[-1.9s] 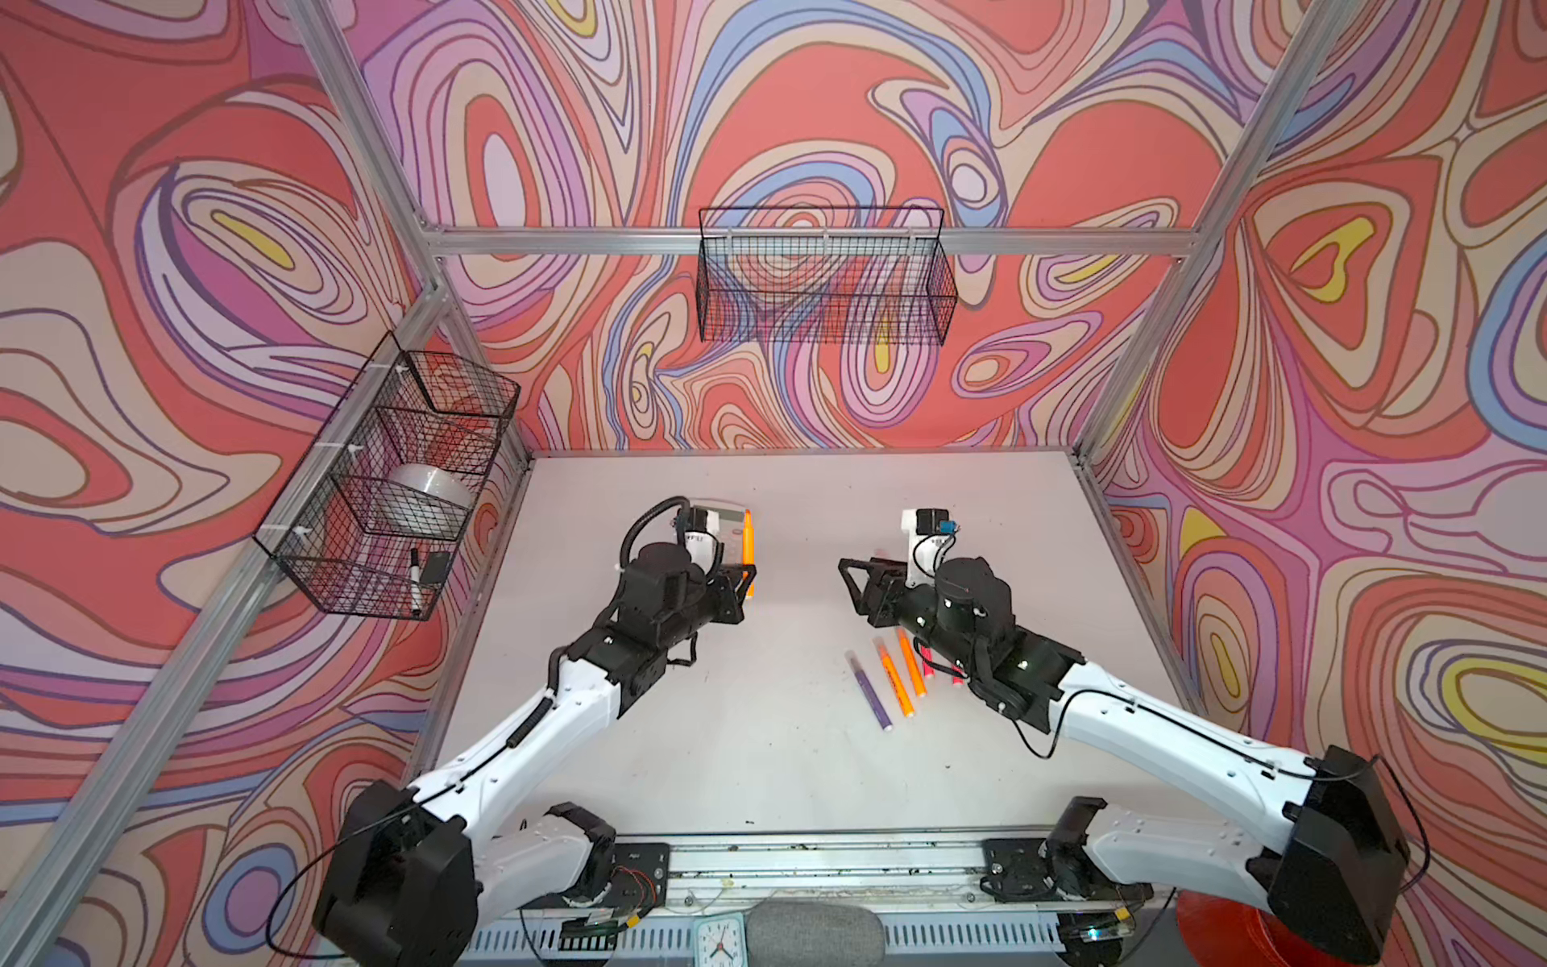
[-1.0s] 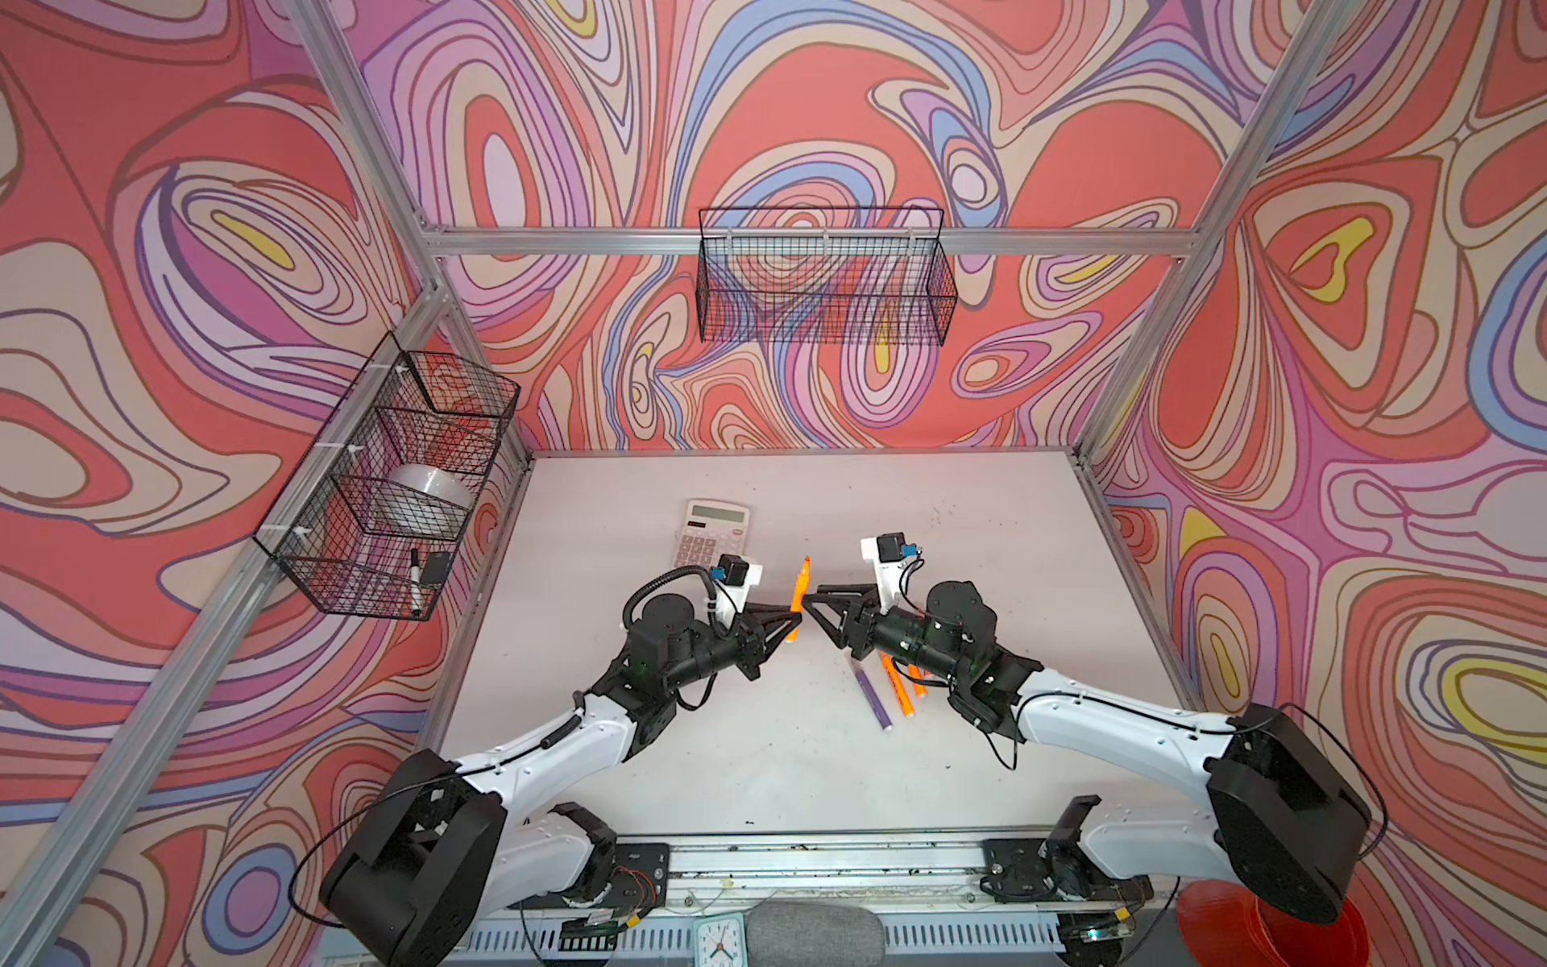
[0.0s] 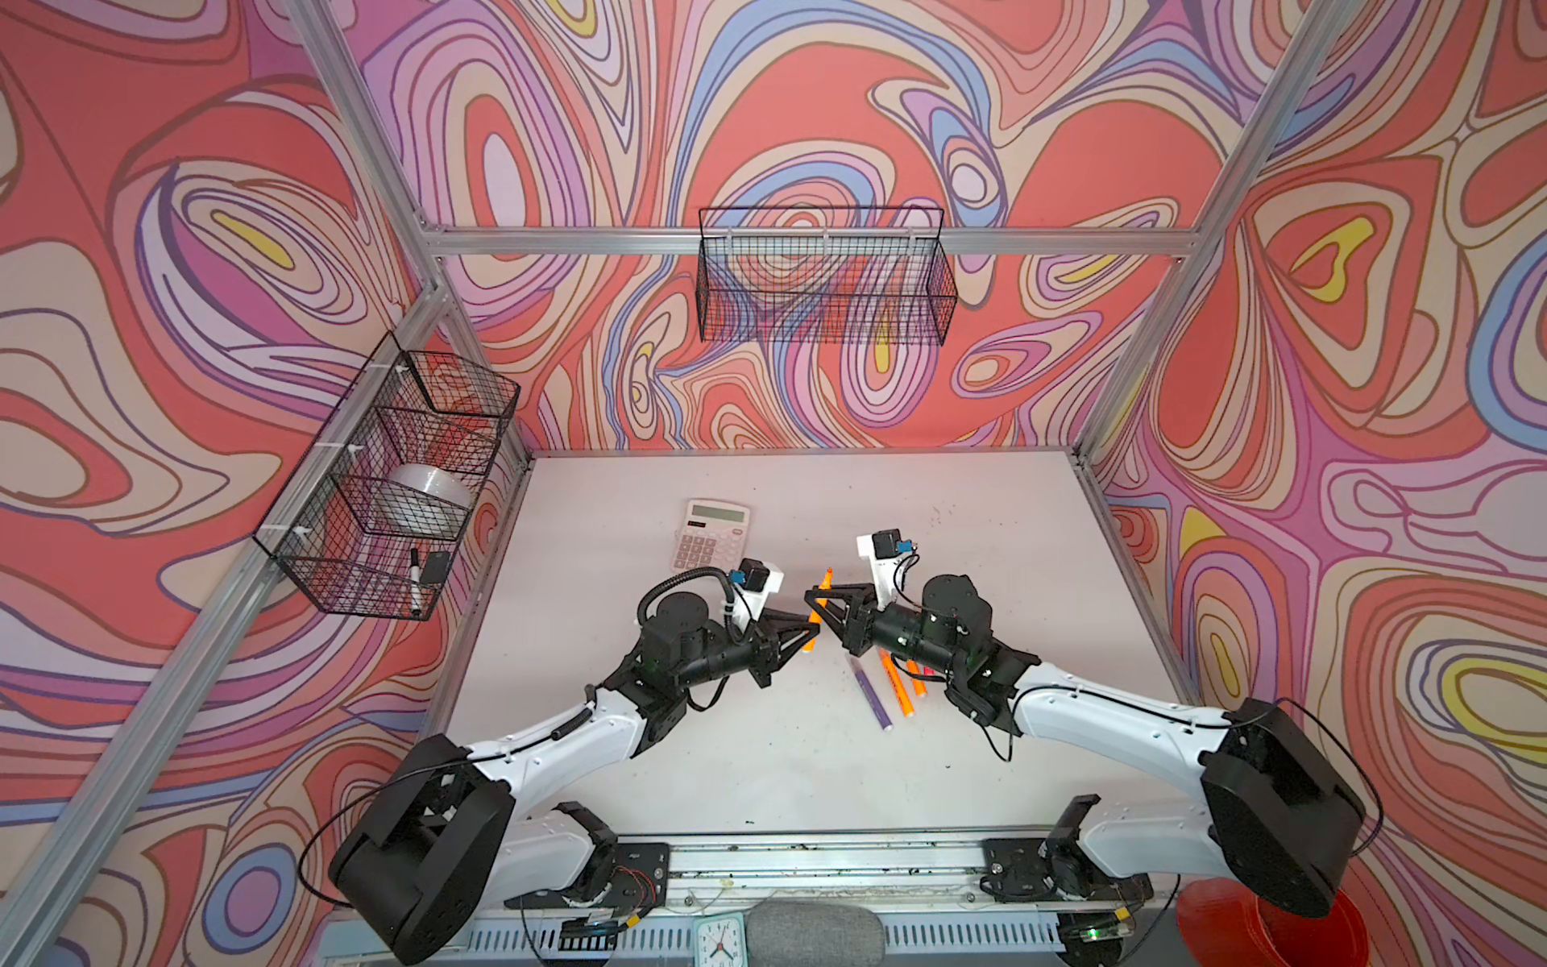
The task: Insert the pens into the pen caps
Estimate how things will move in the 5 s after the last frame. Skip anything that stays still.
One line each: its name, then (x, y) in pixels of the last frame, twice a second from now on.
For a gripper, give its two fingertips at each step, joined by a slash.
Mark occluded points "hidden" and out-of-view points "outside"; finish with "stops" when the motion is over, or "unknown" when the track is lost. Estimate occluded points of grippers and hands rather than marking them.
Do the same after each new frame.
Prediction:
orange pen: (819, 609) (800, 616) (796, 616) (793, 616) (793, 616) (793, 616) (764, 601) stops
translucent pen cap: (810, 597) hidden hidden (885, 561) (885, 561) (885, 561) hidden hidden hidden hidden hidden
robot's left gripper: (814, 624)/(818, 629) (812, 622)/(821, 633) (812, 622)/(819, 629) (810, 621)/(819, 631) (805, 619)/(815, 631) (806, 622)/(808, 625) (769, 601)/(775, 604) stops
robot's right gripper: (806, 595)/(810, 593) (789, 606)/(792, 603) (783, 603)/(788, 600) (780, 603)/(785, 599) (780, 601)/(785, 597) (780, 602)/(785, 598) (831, 571)/(863, 564) (877, 562)/(881, 563) (880, 581)/(880, 581) (890, 562)/(890, 562) (884, 539)/(884, 539)

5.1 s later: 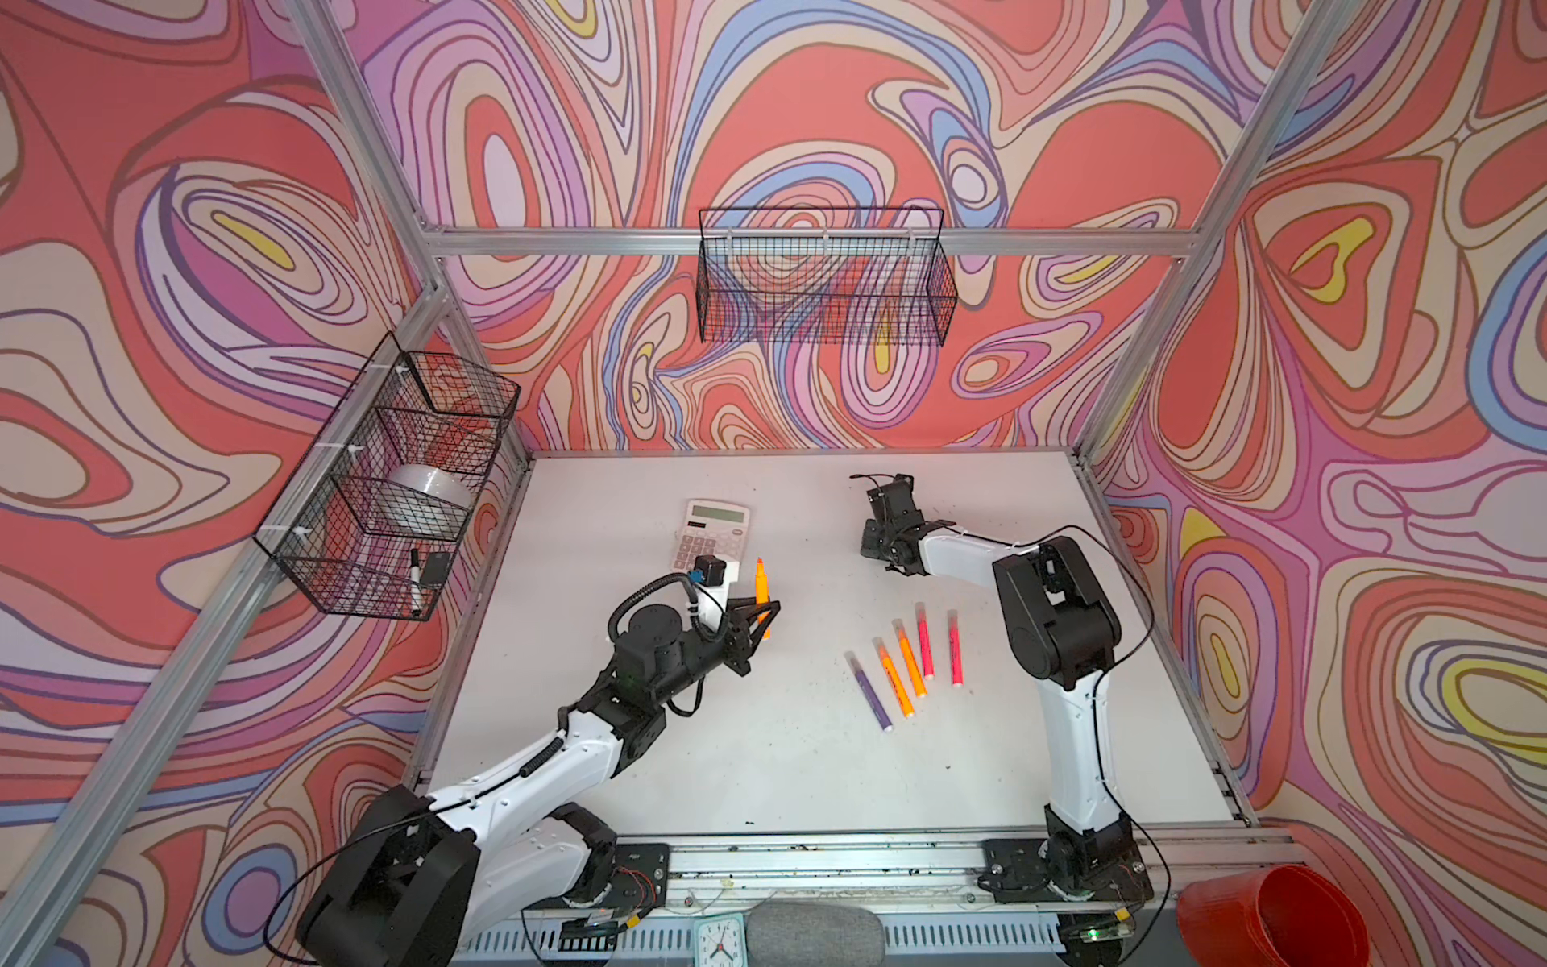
translucent pen cap: hidden (885, 561) (885, 561) hidden hidden hidden hidden hidden (820, 516) (782, 531) (778, 537)
robot's left gripper: (771, 601)/(777, 605) (772, 601)/(777, 605) (772, 601)/(779, 604) (773, 601)/(779, 605) (773, 601)/(779, 605) (774, 601)/(780, 605) (774, 602)/(780, 606) (793, 609)/(798, 613) stops
robot's right gripper: (884, 538)/(884, 538) (884, 531)/(899, 533) (872, 524)/(891, 527) (874, 537)/(886, 538) (872, 539)/(884, 540) (872, 538)/(880, 539) (873, 542)/(878, 542) (887, 509)/(892, 511) (820, 507)/(824, 505) (778, 527)/(782, 525) (778, 533)/(782, 531)

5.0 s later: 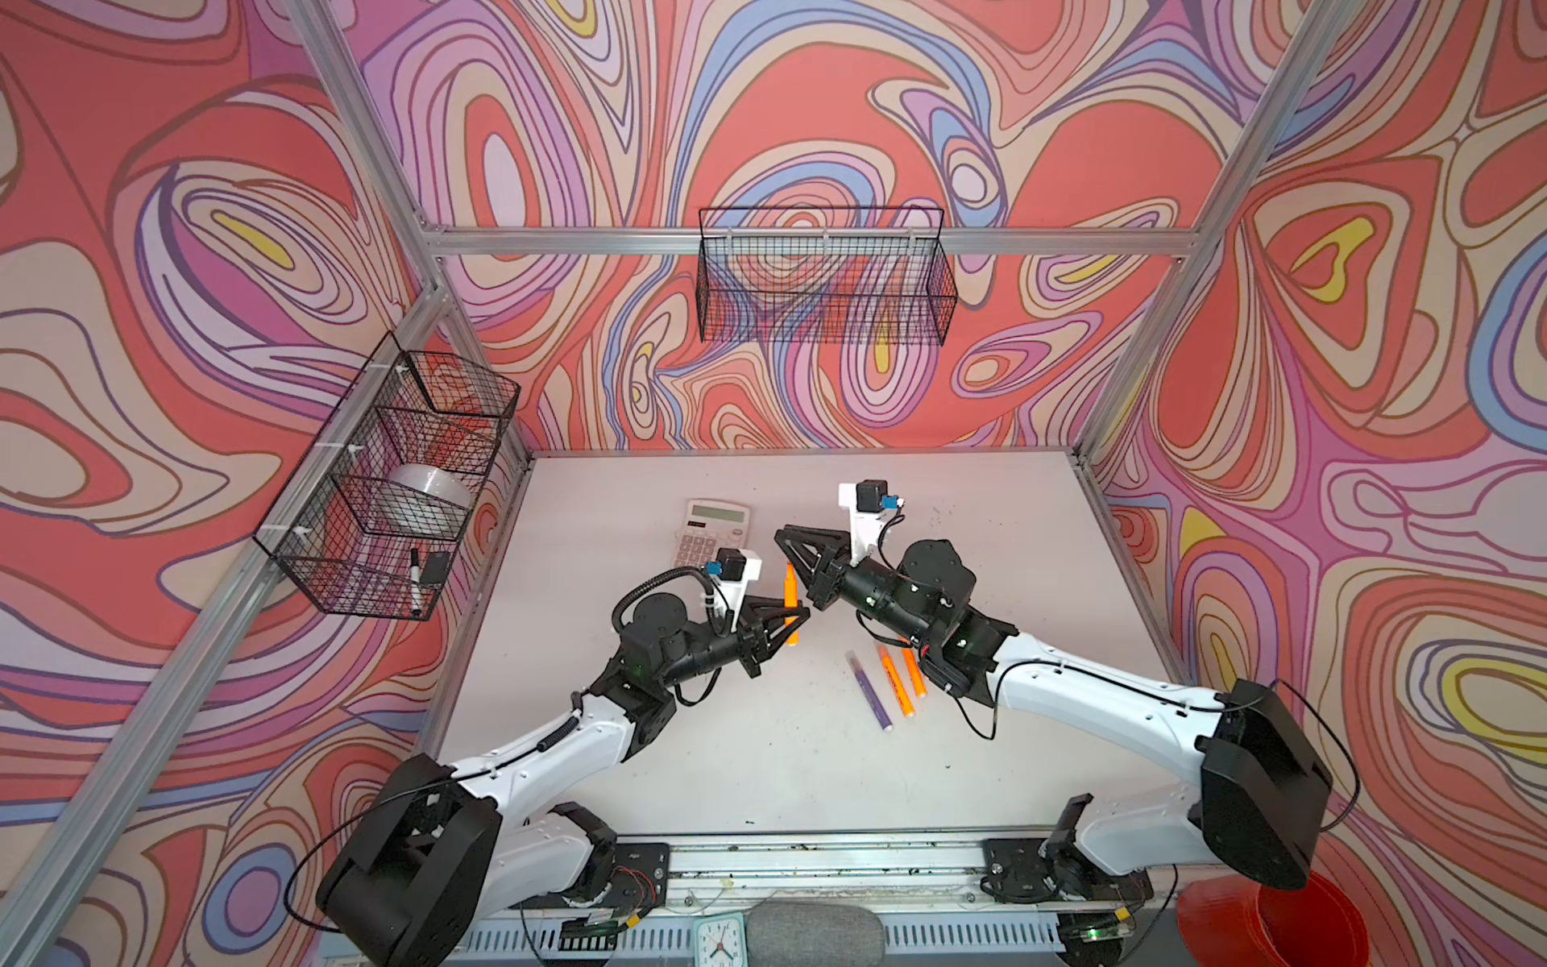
translucent pen cap: (778, 537) (784, 549) (788, 567) (789, 575) (788, 571) (788, 573) (788, 573) (788, 573) (792, 570) (804, 562) (815, 554)
robot's right gripper: (778, 533)/(782, 531) (782, 536)/(786, 534) (784, 553)/(787, 551) (778, 583)/(790, 573) (790, 594)/(810, 574) (772, 557)/(789, 546) (771, 558)/(785, 550) (767, 561)/(777, 555) (770, 559)/(775, 556) (778, 561)/(782, 558) (801, 545)/(806, 542)

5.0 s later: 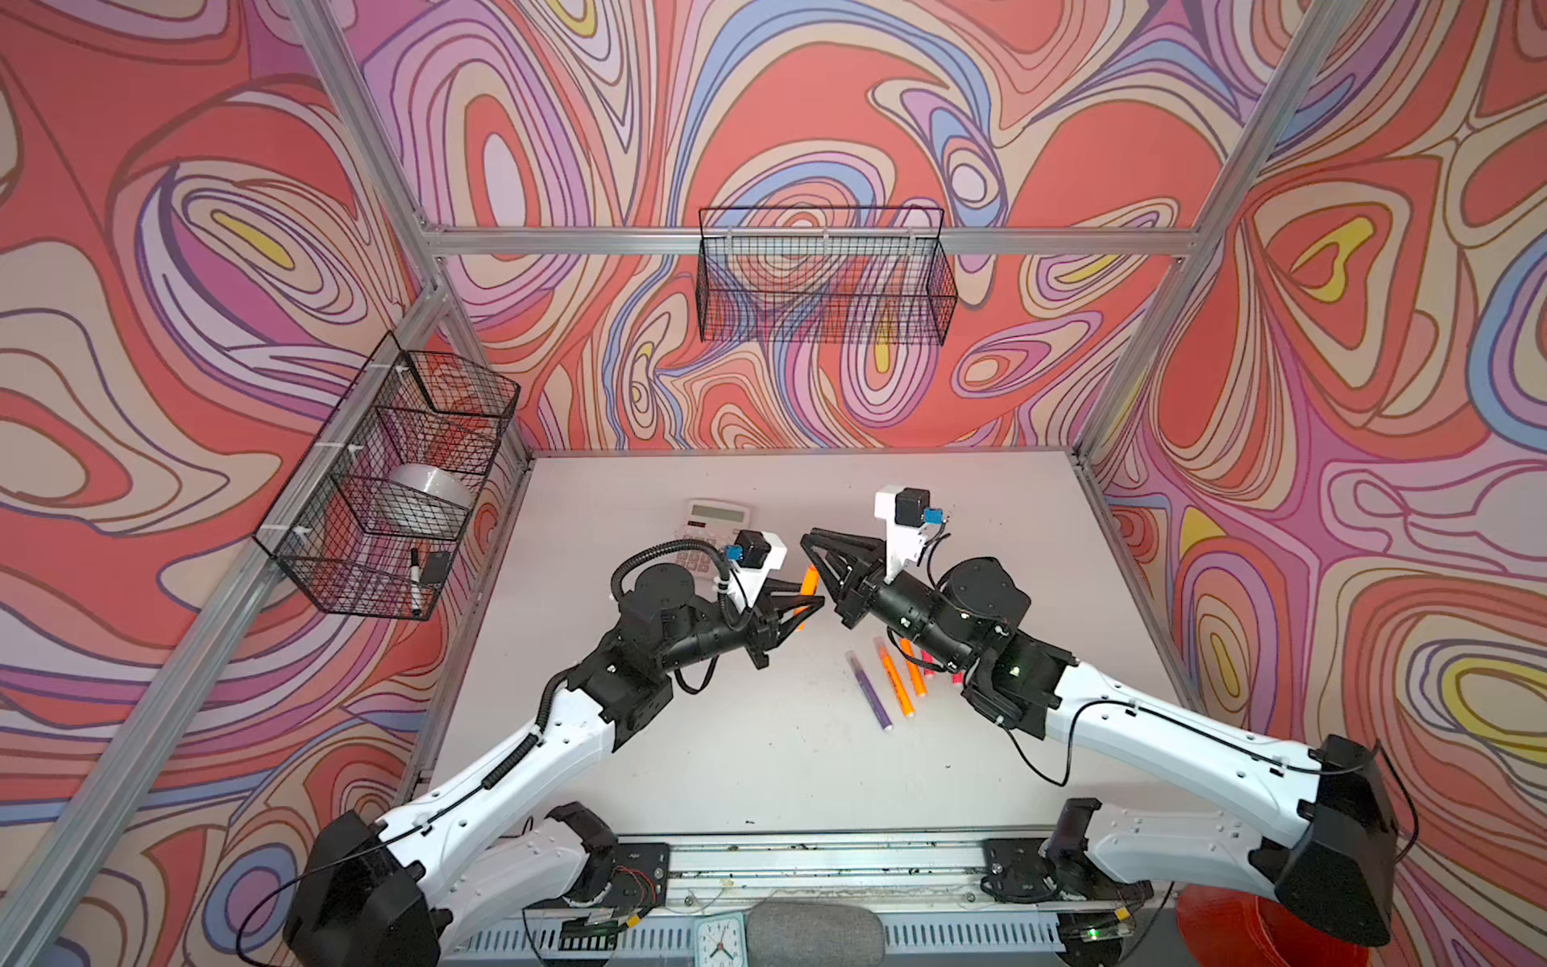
orange pen: (803, 592) (786, 614) (829, 629) (833, 646) (837, 664) (841, 682) stops
translucent pen cap: (815, 554) (805, 580) hidden hidden hidden (822, 653) stops
robot's left gripper: (813, 586)/(818, 593) (754, 578)/(786, 605) (673, 636)/(721, 642) (639, 627)/(702, 617) (611, 585)/(676, 575) (583, 597)/(644, 591) (597, 600)/(656, 601) (599, 589)/(657, 590) (599, 589)/(657, 590) (591, 586)/(649, 583) (583, 591)/(641, 584)
robot's right gripper: (801, 545)/(806, 542) (785, 571)/(790, 569) (816, 591)/(822, 589) (808, 646)/(813, 644) (803, 649)/(826, 640) (912, 560)/(973, 561) (982, 594)/(1043, 597) (980, 557)/(1034, 555) stops

